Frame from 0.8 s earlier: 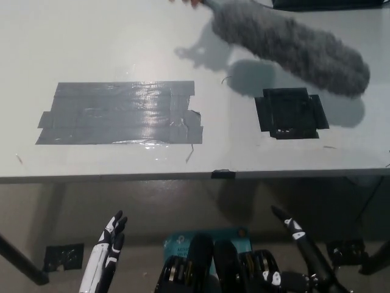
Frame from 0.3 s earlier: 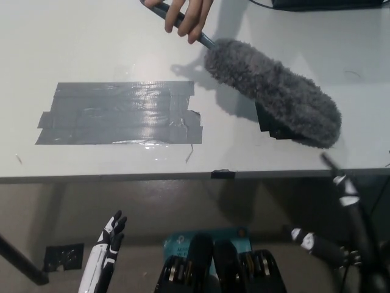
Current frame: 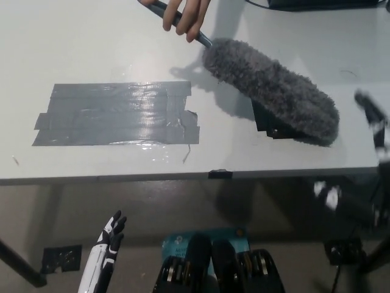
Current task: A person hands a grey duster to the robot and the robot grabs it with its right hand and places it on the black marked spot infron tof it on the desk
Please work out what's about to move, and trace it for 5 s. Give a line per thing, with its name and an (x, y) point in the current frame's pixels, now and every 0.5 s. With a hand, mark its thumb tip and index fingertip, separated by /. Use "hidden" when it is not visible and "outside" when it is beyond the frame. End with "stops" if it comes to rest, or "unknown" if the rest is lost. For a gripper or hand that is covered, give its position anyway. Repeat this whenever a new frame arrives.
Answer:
grey fluffy duster: (254, 81) (268, 71) (269, 70) (278, 66) (293, 27) (299, 43) (294, 95) (295, 98) stops
left robot hand: (121, 234)/(119, 211) (118, 233)/(117, 210) (118, 233)/(118, 209) (119, 233)/(118, 210) (120, 231)/(119, 208) (121, 229)/(120, 206) (121, 228)/(120, 205) (121, 226)/(120, 203) (123, 216)/(123, 194) (127, 209)/(127, 187) (130, 219)/(130, 197)
right robot hand: (306, 185)/(357, 93) (277, 82)/(314, 4) (258, 99)/(274, 36) (272, 94)/(280, 48) (306, 48)/(312, 20) (315, 60)/(314, 30) (300, 103)/(291, 71) (298, 38)/(307, 20) (315, 11)/(341, 0) (303, 136)/(330, 73) (272, 241)/(296, 168)
human hand: (145, 2)/(166, 29) (157, 0)/(174, 21) (158, 0)/(173, 16) (172, 0)/(184, 21) outside outside outside outside outside outside outside

